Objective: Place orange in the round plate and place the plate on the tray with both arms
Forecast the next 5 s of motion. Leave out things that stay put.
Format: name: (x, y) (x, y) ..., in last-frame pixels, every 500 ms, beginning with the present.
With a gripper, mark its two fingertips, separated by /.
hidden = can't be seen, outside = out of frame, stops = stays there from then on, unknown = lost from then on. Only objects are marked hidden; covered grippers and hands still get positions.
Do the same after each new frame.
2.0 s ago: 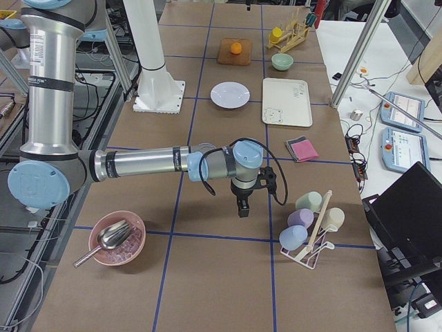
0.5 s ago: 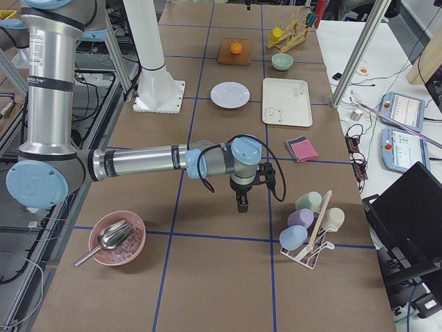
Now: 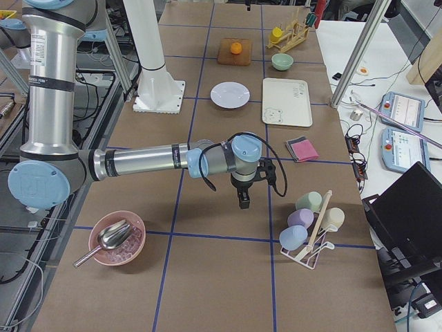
orange: (236, 48) (236, 48) (236, 48) (236, 48) (236, 48) (236, 48) (236, 48) (236, 48) (236, 49) (235, 52) (232, 64)
robot's left gripper: (253, 7)/(248, 14) (253, 12)/(247, 18) (250, 18)/(245, 23) (244, 34)/(239, 40) (238, 44)/(234, 51) (238, 42)/(233, 50) (238, 46)/(234, 54) (238, 47)/(233, 55) (238, 48)/(233, 55) (237, 52)/(233, 58) (234, 63)/(232, 69)
robot's right gripper: (237, 183)/(242, 205) (237, 181)/(242, 202) (239, 182)/(245, 203) (239, 181)/(245, 202) (240, 181)/(246, 201) (240, 182)/(246, 203) (240, 184)/(246, 204) (240, 184)/(246, 205) (241, 183)/(247, 204) (243, 181)/(250, 201) (245, 169)/(253, 188)

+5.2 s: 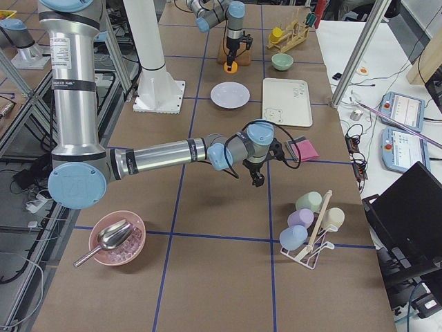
orange: (231, 67) (228, 79) (227, 91) (227, 94) stops
robot's left gripper: (232, 67)/(229, 73) (230, 82)/(227, 89) (227, 90)/(224, 98) (228, 93)/(224, 101) (229, 95)/(226, 103) (234, 80)/(229, 89) (240, 59)/(236, 67) (248, 44)/(243, 53) (252, 39)/(247, 47) (254, 37)/(248, 46) (258, 30)/(252, 38)
robot's right gripper: (245, 165)/(254, 183) (244, 160)/(254, 178) (245, 159)/(254, 176) (244, 159)/(253, 176) (244, 159)/(253, 177) (245, 153)/(254, 171) (250, 130)/(256, 146) (244, 104)/(244, 120) (237, 94)/(234, 110) (237, 97)/(233, 113) (234, 97)/(229, 112)

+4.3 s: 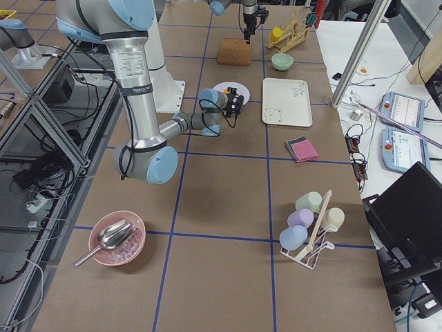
orange: (228, 95) (228, 95) (228, 95) (228, 95) (228, 94) (228, 93) (241, 92) (261, 92) (282, 91) (291, 95) (290, 96)
white round plate: (230, 95) (230, 95) (230, 95) (230, 95) (230, 94) (231, 93) (241, 92) (260, 92) (279, 91) (287, 95) (285, 97)
robot's left gripper: (253, 38)/(248, 47) (256, 33)/(251, 41) (260, 25)/(253, 33) (261, 23)/(254, 31) (262, 21)/(256, 28) stops
robot's right gripper: (237, 95)/(233, 112) (236, 97)/(231, 112) (230, 98)/(225, 112) (228, 99)/(224, 112) (230, 97)/(225, 110) (229, 101)/(228, 104) (233, 97)/(233, 98) (251, 91)/(250, 91) (273, 91)/(273, 92) (278, 99)/(278, 100) (277, 98)/(274, 102)

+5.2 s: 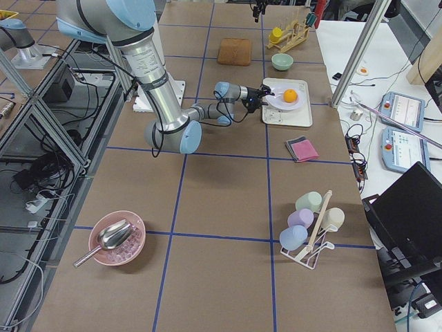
robot's left gripper: (263, 18)/(256, 25) (261, 18)/(255, 25) (258, 13)/(250, 19) (257, 7)/(249, 13) (257, 6)/(249, 12) (257, 7)/(250, 13) (258, 4)/(252, 9) (259, 4)/(254, 7) (260, 1)/(255, 6) stops
robot's right gripper: (275, 95)/(270, 103) (263, 93)/(256, 107) (260, 104)/(258, 120) (265, 134)/(269, 151) (254, 178)/(264, 196) (254, 206)/(267, 224) (255, 199)/(269, 218) (247, 200)/(261, 220) (245, 200)/(258, 221) stops

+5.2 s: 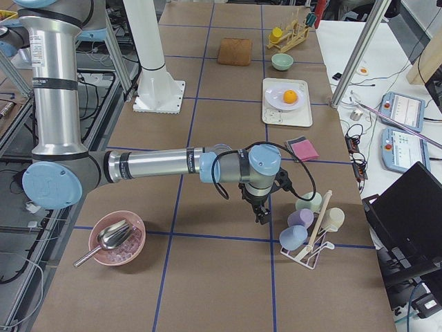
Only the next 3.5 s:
robot's right gripper: (245, 199)/(257, 220) (245, 199)/(258, 220) (246, 198)/(258, 219) (247, 197)/(259, 219) (251, 194)/(257, 217) stops

